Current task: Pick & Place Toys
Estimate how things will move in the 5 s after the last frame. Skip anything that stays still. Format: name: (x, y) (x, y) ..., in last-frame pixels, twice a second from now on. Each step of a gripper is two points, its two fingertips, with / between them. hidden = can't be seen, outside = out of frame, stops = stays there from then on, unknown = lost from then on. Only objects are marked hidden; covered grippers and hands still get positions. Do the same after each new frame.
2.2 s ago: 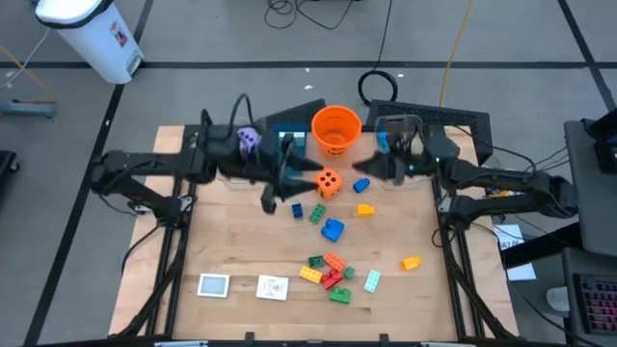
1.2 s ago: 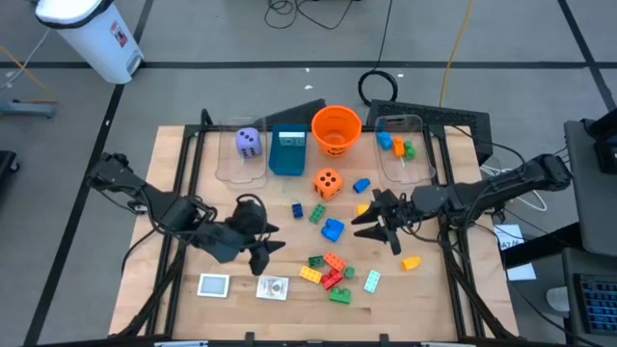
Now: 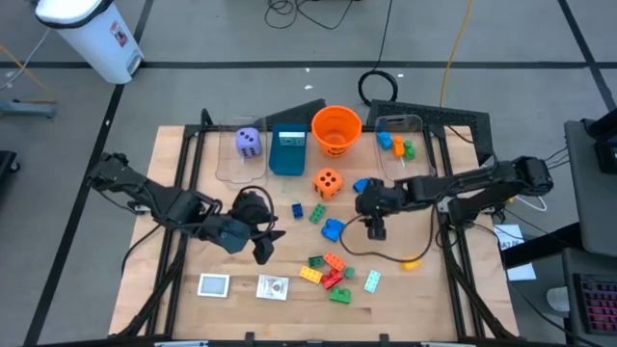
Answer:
yellow toy block: hidden (365, 209) (365, 209) (366, 209) (364, 208) (352, 203) (332, 185) (334, 165) (333, 154) (330, 157) (326, 161)
robot's left gripper: (279, 219)/(286, 232) (280, 215)/(287, 228) (280, 213)/(288, 226) (280, 209)/(289, 222) (280, 209)/(289, 222) (280, 209)/(289, 222) (282, 201)/(291, 213) (295, 182)/(303, 194) (308, 151)/(314, 159) (316, 163)/(322, 167) (320, 163)/(323, 165)
robot's right gripper: (359, 220)/(359, 208) (362, 217)/(363, 199) (364, 220)/(366, 204) (361, 216)/(364, 201) (362, 212)/(364, 203) (346, 210)/(348, 201) (327, 185)/(328, 176) (337, 157)/(340, 148) (325, 167)/(329, 158) (318, 168)/(321, 159) (317, 168)/(321, 158)

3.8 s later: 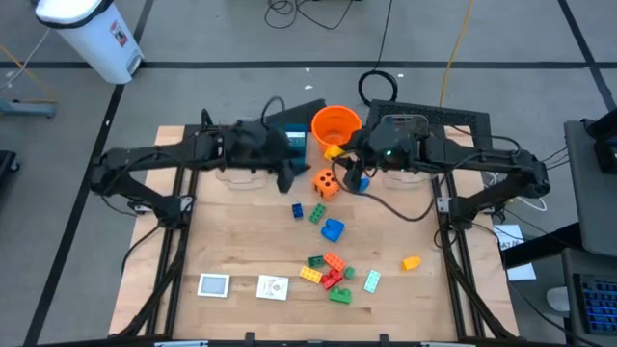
yellow toy block: (335, 152) (331, 156) (328, 159) (325, 160) (328, 152) (330, 143) (329, 143) (328, 144) (327, 146) (326, 145) (335, 134)
robot's left gripper: (305, 154)/(311, 165) (314, 163)/(320, 168) (319, 162)/(324, 166) (320, 164)/(321, 165) (321, 160)/(322, 161) (326, 144)/(326, 144) (326, 141)/(325, 141) (323, 147)/(323, 147) (323, 149)/(322, 148) (323, 147)/(321, 147) (320, 131)/(314, 131)
robot's right gripper: (332, 160)/(336, 151) (318, 168)/(322, 159) (317, 168)/(321, 158) (317, 168)/(321, 158) (319, 167)/(323, 154) (329, 154)/(334, 138) (326, 145)/(332, 128) (318, 147)/(323, 130) (317, 149)/(321, 134) (318, 148)/(321, 137) (328, 136)/(332, 125)

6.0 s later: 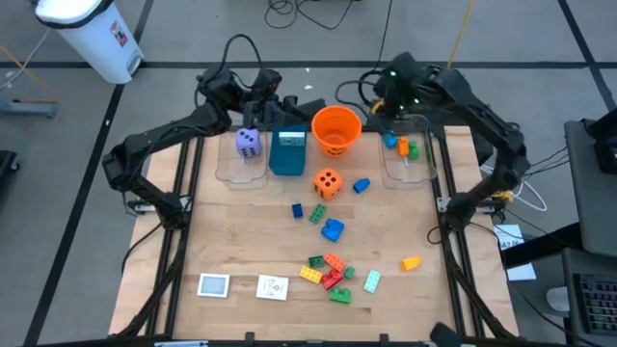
yellow toy block: (379, 106) hidden hidden hidden hidden hidden (389, 148) (389, 149) (389, 149) (389, 149) hidden
robot's left gripper: (309, 120)/(300, 123) (307, 125)/(296, 127) (308, 133)/(297, 136) (311, 132)/(300, 135) (312, 132)/(302, 135) (312, 132)/(303, 135) (313, 133)/(303, 135) (314, 131)/(304, 134) (315, 131)/(305, 134) (301, 129)/(289, 135) (274, 168)/(266, 180)
robot's right gripper: (377, 117)/(382, 110) (388, 124)/(393, 118) (393, 139)/(400, 135) (392, 151)/(399, 148) (387, 151)/(394, 149) (385, 152)/(392, 150) (387, 151)/(394, 149) (386, 151)/(394, 148) (387, 144)/(395, 141) (386, 132)/(394, 129) (351, 152)/(356, 146)

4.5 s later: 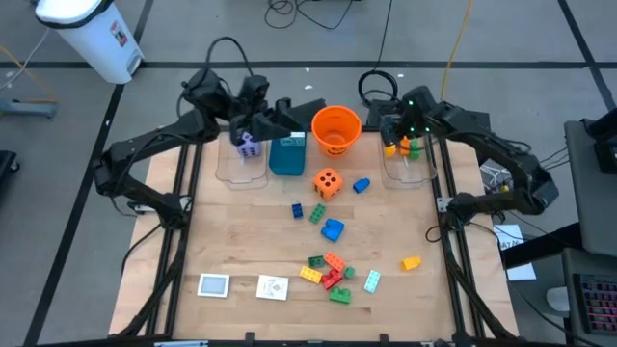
robot's left gripper: (301, 129)/(289, 135) (274, 168)/(266, 180) (259, 213)/(254, 226) (266, 230)/(266, 244) (293, 268)/(295, 281) (302, 271)/(305, 283) stops
robot's right gripper: (386, 132)/(394, 129) (351, 152)/(356, 146) (320, 191)/(323, 182) (319, 218)/(321, 207) (347, 255)/(348, 245) (342, 244)/(346, 239) (340, 236)/(346, 233) (337, 227)/(344, 226) (333, 229)/(339, 229) (326, 225)/(332, 225) (328, 222)/(329, 222)

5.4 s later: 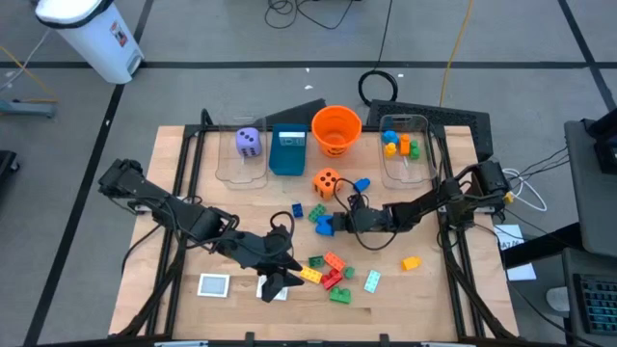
large blue toy block: (326, 226) (321, 203) (346, 161) (353, 144) (354, 139) (350, 142) (345, 146) (343, 147) (343, 151) (327, 156) (317, 171)
robot's left gripper: (302, 271)/(304, 284) (307, 241)/(310, 251) (324, 180)/(326, 186) (340, 165)/(344, 171) (345, 158)/(348, 164) (343, 151)/(347, 157) (343, 148)/(347, 155) (344, 147)/(347, 152) (346, 152)/(348, 159) (328, 144)/(329, 151) (319, 173)/(320, 182)
robot's right gripper: (327, 221)/(327, 221) (324, 203)/(324, 203) (355, 158)/(355, 158) (362, 141)/(362, 141) (360, 142)/(360, 141) (360, 143)/(360, 143) (350, 148)/(350, 148) (350, 148)/(350, 147) (352, 153)/(350, 149) (361, 154)/(359, 146) (347, 169)/(346, 161)

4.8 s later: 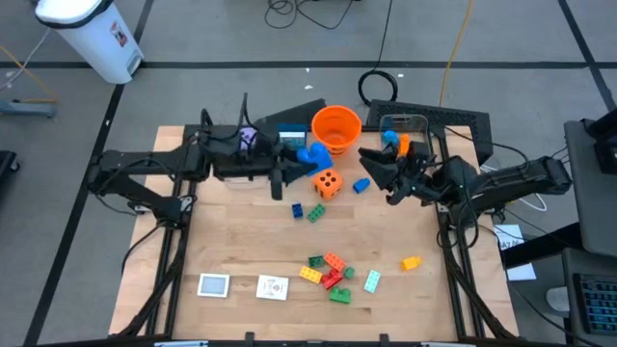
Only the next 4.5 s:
large blue toy block: (314, 159) (320, 190) (318, 195) (317, 196) (317, 198) (316, 198) (317, 194) (324, 177) (346, 150) (372, 134)
robot's left gripper: (317, 158)/(318, 167) (321, 188)/(322, 197) (319, 192)/(320, 201) (316, 194)/(317, 203) (316, 195)/(317, 204) (316, 195)/(317, 204) (318, 190)/(319, 201) (316, 174)/(315, 187) (283, 132)/(282, 147) (260, 113)/(264, 127)
robot's right gripper: (360, 158)/(358, 151) (334, 178)/(331, 168) (318, 191)/(315, 180) (316, 190)/(315, 183) (316, 195)/(315, 188) (316, 194)/(315, 189) (316, 192)/(315, 187) (323, 169)/(323, 164) (346, 142)/(347, 137) (374, 128)/(378, 125)

